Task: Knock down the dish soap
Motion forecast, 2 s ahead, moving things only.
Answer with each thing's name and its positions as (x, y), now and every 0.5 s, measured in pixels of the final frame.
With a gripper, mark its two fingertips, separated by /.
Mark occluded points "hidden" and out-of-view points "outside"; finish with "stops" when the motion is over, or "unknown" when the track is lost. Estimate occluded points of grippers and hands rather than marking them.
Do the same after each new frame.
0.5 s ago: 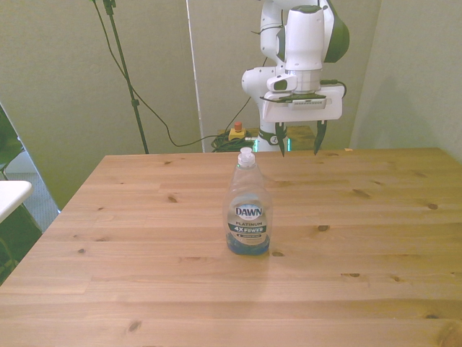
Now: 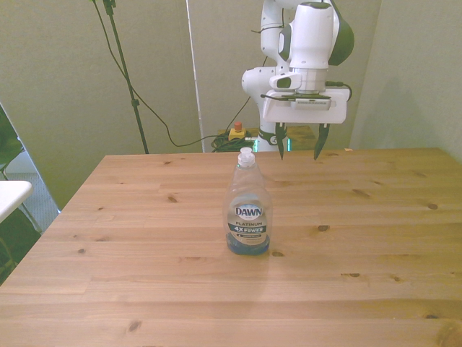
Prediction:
clear Dawn dish soap bottle: (248, 207) (248, 207) (248, 207) (246, 212) (232, 270)
robot gripper: (282, 160)/(315, 160) (245, 165)/(278, 168) (250, 195)/(263, 197) (251, 204)/(255, 205) (236, 231)/(239, 231)

